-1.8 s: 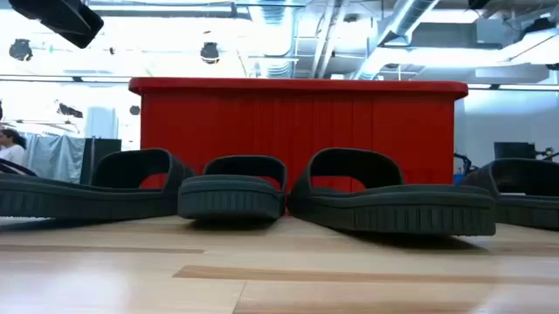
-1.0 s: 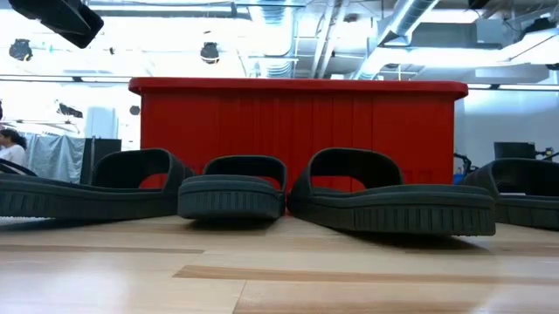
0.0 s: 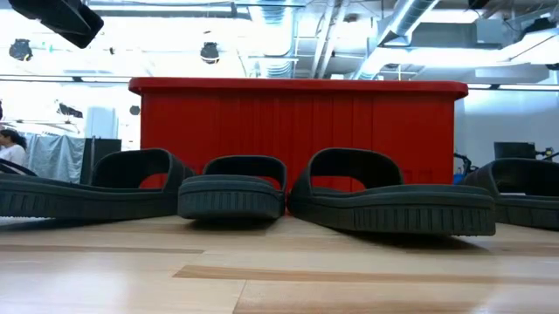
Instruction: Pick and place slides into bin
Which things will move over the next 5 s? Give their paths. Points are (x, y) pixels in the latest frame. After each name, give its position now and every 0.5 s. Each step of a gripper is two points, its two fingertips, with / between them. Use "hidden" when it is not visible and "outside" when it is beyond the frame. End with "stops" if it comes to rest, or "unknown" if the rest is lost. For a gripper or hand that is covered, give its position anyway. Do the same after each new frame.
robot's left gripper: (86, 30)/(86, 30) (88, 31)/(88, 31) (96, 24)/(96, 24) outside outside outside outside outside outside stops
robot's right gripper: outside outside outside outside outside (424, 8)/(424, 8) (503, 46)/(503, 46) outside outside (548, 166)/(555, 158) (539, 191)/(535, 175)

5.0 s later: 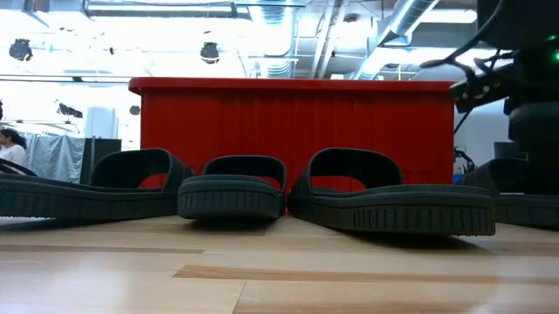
black slide sandal: (531, 195) (524, 169) (512, 122) (475, 40) (412, 20) (387, 27) (369, 45) (363, 61) (373, 79) hidden hidden
robot's right gripper: (538, 192)/(534, 176) (527, 195)/(526, 192) (521, 131)/(521, 130) (476, 42)/(476, 42) (403, 43)/(403, 43) (376, 45)/(376, 45) (365, 57)/(365, 57) (366, 68)/(366, 68) (373, 87)/(373, 87) (367, 111)/(367, 111) (370, 120)/(370, 120)

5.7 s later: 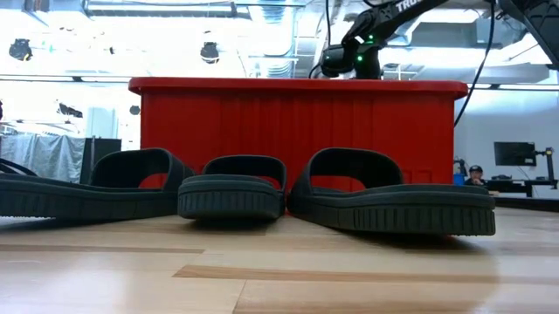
robot's right gripper: (375, 129)/(375, 129) (368, 132)/(368, 132) (367, 139)/(367, 139) (365, 144)/(365, 144) (366, 144)/(366, 144) (366, 147)/(366, 147) (373, 158)/(373, 158) (372, 159)/(373, 158) (370, 161)/(371, 159) stops

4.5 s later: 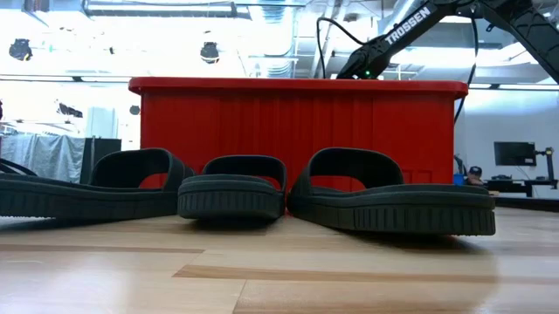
robot's right gripper: (371, 161)/(372, 159) (370, 163)/(373, 157) (376, 164)/(378, 157) (374, 158)/(374, 151) (368, 135)/(370, 129) (363, 76)/(368, 73) (363, 11)/(368, 17) outside outside outside outside

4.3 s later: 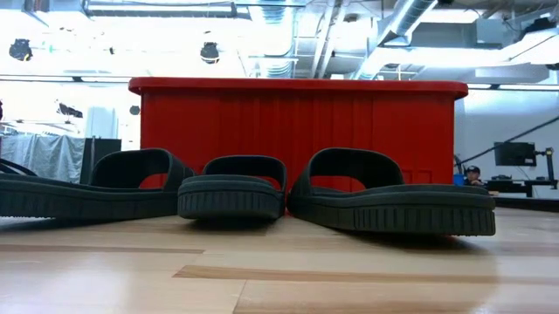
robot's left gripper: outside outside outside outside outside outside (233, 26)/(229, 8) (243, 112)/(239, 116) (240, 133)/(236, 145) (243, 143)/(238, 154) (244, 149)/(240, 160)
robot's right gripper: outside outside outside outside outside outside outside/(456, 14) outside/(464, 16) outside/(468, 17) outside/(469, 19) (485, 3)/(471, 23)

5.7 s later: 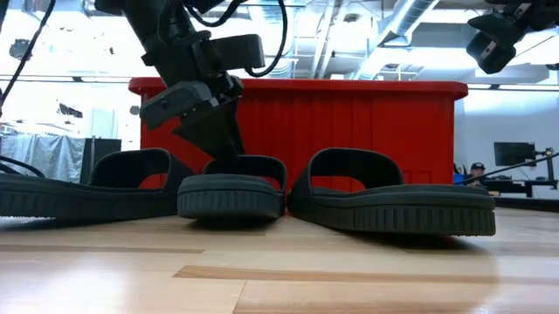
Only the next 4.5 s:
black slide sandal: (233, 190) (235, 191) (241, 176) (227, 129) (231, 73) (272, 14) (304, 17) (302, 53) (313, 88) hidden
robot's left gripper: (244, 159)/(237, 169) (246, 182)/(241, 190) (252, 179)/(252, 179) (254, 148)/(254, 149) (258, 112)/(258, 112) (292, 24)/(292, 24) (304, 24)/(304, 24) (298, 47)/(298, 47) (313, 83)/(313, 84) (317, 89)/(317, 89)
robot's right gripper: (485, 3)/(471, 23) (485, 3)/(471, 23) (485, 3)/(471, 23) (486, 3)/(471, 23) (486, 3)/(471, 23) (487, 6)/(472, 25) (487, 8)/(473, 27) (474, 18)/(462, 35) (458, 41)/(451, 55) (450, 50)/(446, 63)

